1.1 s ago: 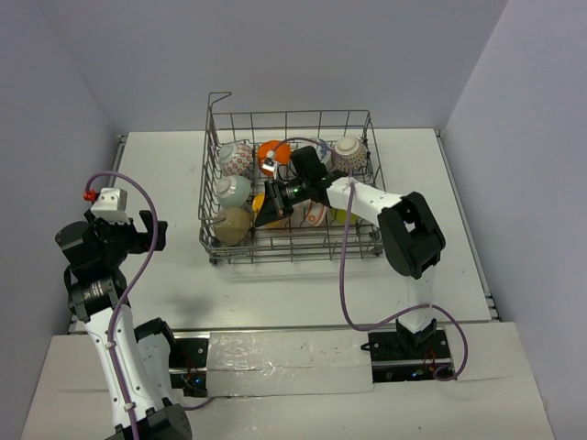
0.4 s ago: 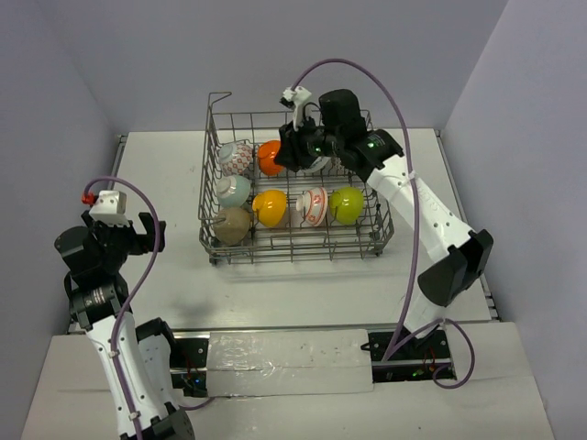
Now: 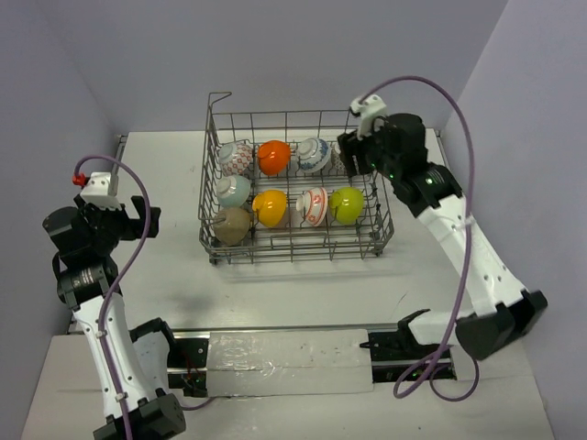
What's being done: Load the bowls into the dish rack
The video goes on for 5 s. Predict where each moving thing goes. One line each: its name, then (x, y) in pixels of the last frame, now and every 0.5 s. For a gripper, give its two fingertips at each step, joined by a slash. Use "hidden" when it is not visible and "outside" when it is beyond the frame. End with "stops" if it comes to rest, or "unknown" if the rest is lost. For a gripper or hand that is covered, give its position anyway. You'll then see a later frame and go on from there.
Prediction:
robot's left gripper: (123, 207)/(158, 208) (137, 184)/(171, 188) (145, 178)/(179, 181) (143, 181)/(178, 184) stops
robot's right gripper: (340, 155)/(363, 143) (390, 181)/(419, 174) (404, 186)/(436, 183) (409, 181)/(442, 181) (409, 181)/(442, 181) (404, 184)/(437, 184) (390, 196)/(418, 193) (382, 204)/(404, 201) (386, 205)/(388, 205) stops

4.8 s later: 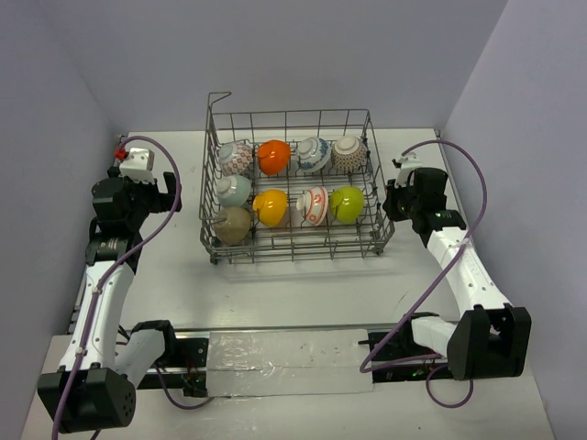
robot's left gripper: (145, 182)/(180, 185) (145, 183)/(180, 186) (146, 183)/(180, 186) (146, 183)/(180, 186) (147, 183)/(181, 187) (147, 183)/(181, 187) (147, 183)/(181, 187) (146, 183)/(181, 187) (147, 183)/(182, 187) (171, 192)/(200, 204) (172, 193)/(200, 206)
robot's right gripper: (385, 206)/(388, 206) (384, 208)/(388, 208) (384, 209)/(388, 208) (385, 210)/(388, 209) (385, 212)/(388, 211) (385, 212)/(388, 211) (368, 220)/(394, 212) (369, 212)/(397, 203) (373, 201)/(404, 192) stops

